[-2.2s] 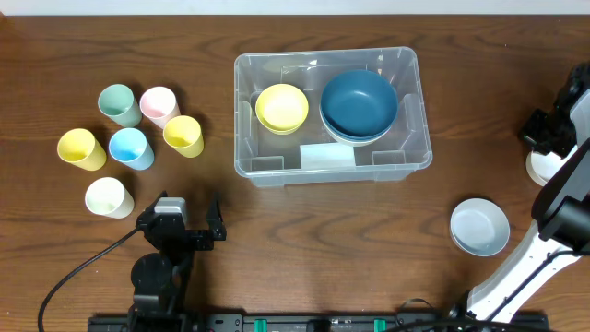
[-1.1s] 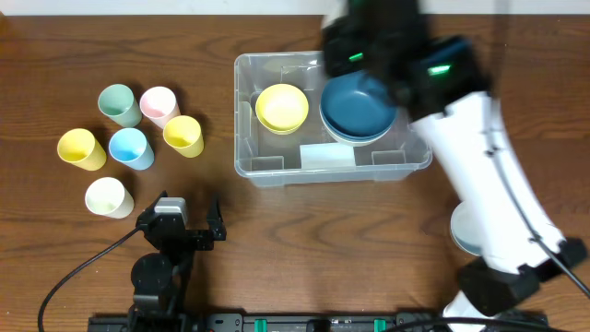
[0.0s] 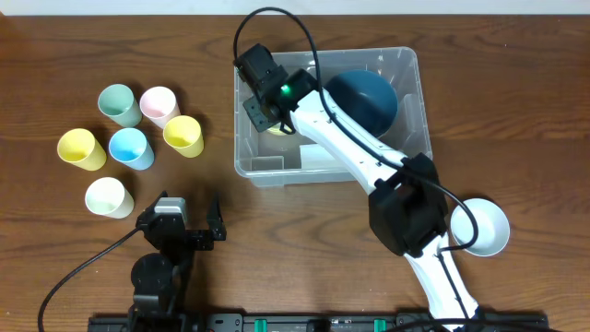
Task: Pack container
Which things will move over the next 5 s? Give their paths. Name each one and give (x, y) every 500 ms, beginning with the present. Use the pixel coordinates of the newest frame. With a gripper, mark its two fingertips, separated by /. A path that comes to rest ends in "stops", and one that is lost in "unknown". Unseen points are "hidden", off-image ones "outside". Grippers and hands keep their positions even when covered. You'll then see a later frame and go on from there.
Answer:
small grey bowl: (479, 227) (479, 227) hidden hidden (479, 227) (479, 227) (490, 219) (505, 179) hidden hidden (292, 91)
robot's right gripper: (260, 110)/(273, 103) (263, 110)/(279, 101) (368, 84)/(396, 79) (471, 114)/(499, 121) (473, 172)/(489, 185) (464, 196)/(475, 208) (468, 202)/(468, 202) (478, 165)/(478, 165) (424, 71)/(424, 71) (287, 85)/(287, 85) (268, 104)/(269, 103)

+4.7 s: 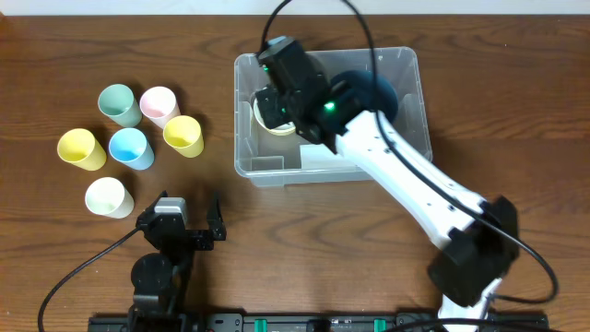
small grey bowl: (297, 85) (289, 95) (282, 104) stops
robot's left gripper: (168, 192)/(215, 193) (168, 192)/(215, 193) (168, 192)/(215, 193) (168, 192)/(215, 193) (168, 192)/(215, 193) (174, 202)/(220, 203) (166, 164)/(218, 161) (180, 145)/(227, 142) (178, 133)/(223, 134) (191, 137)/(224, 138) (200, 138)/(201, 138)
robot's right gripper: (272, 94)/(272, 94) (261, 108)/(273, 103) (266, 121)/(289, 111) (396, 48)/(443, 53) (506, 66)/(552, 97) (517, 72)/(561, 105) stops

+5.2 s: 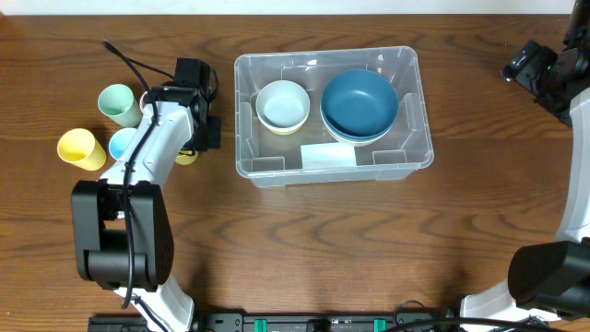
small white bowl: (282, 108) (282, 108) hidden (282, 108) (282, 108) (282, 121) hidden (282, 123) stops
small grey bowl: (283, 104) (283, 104) (283, 104) (283, 104) (283, 105) (282, 117) stops
yellow cup: (181, 144) hidden (289, 131) hidden hidden (324, 160) stops
clear plastic container: (333, 116) (333, 116) (333, 116) (333, 116) (333, 116) (333, 126) stops
robot's left gripper: (196, 142)/(197, 142) (203, 130)/(204, 130) (301, 130)/(302, 130) (333, 149)/(334, 150) (335, 154)/(336, 154) (323, 152)/(346, 164) (318, 125)/(352, 144) (246, 108)/(288, 117) (167, 97)/(208, 94) (169, 105)/(206, 105) (168, 106)/(202, 106)

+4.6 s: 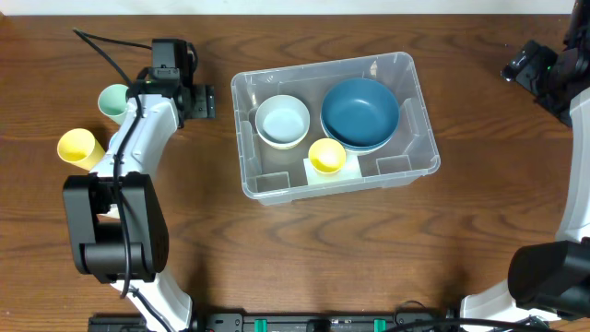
robot's left gripper: (167, 103)/(204, 103) (170, 109)/(202, 110) (185, 118)/(193, 118) (176, 110)/(177, 109) (250, 119)/(251, 119) (309, 142)/(310, 142) (321, 139)/(322, 139) (321, 139)/(322, 140) (338, 158)/(338, 159) (326, 149)/(346, 165) (302, 138)/(326, 152)

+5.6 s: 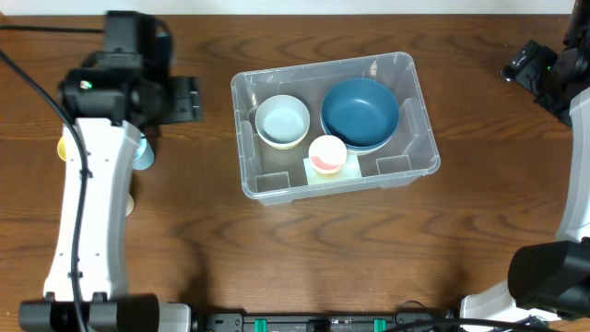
blue cup: (131, 148) (131, 148) (131, 148) (131, 148) (130, 147) (148, 150) (209, 138) (279, 123) hidden hidden hidden
robot's left gripper: (151, 106)/(190, 103) (131, 138)/(165, 130) (139, 148)/(171, 140) (139, 147)/(155, 143) (146, 141)/(147, 141) (158, 146)/(159, 146) (215, 126)/(216, 126) (274, 122)/(275, 122) (331, 152)/(332, 152) (331, 156)/(332, 156) (335, 158)/(336, 159)

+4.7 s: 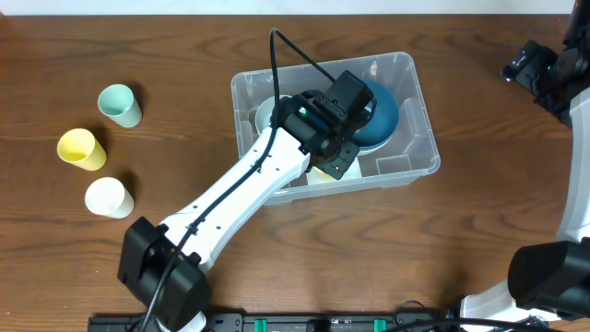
white cup: (109, 197) (109, 197) (109, 197) (109, 197) (109, 197) (109, 197) (109, 197) (117, 201) (147, 179) hidden hidden
robot's left gripper: (332, 156)/(333, 156) (323, 149)/(348, 168) (266, 126)/(300, 140) (135, 168)/(172, 155) (116, 193)/(145, 172) (115, 194)/(143, 173) (112, 194)/(139, 174) (135, 195)/(136, 194) (163, 177)/(164, 176) (225, 130)/(226, 130) (283, 153)/(284, 153)

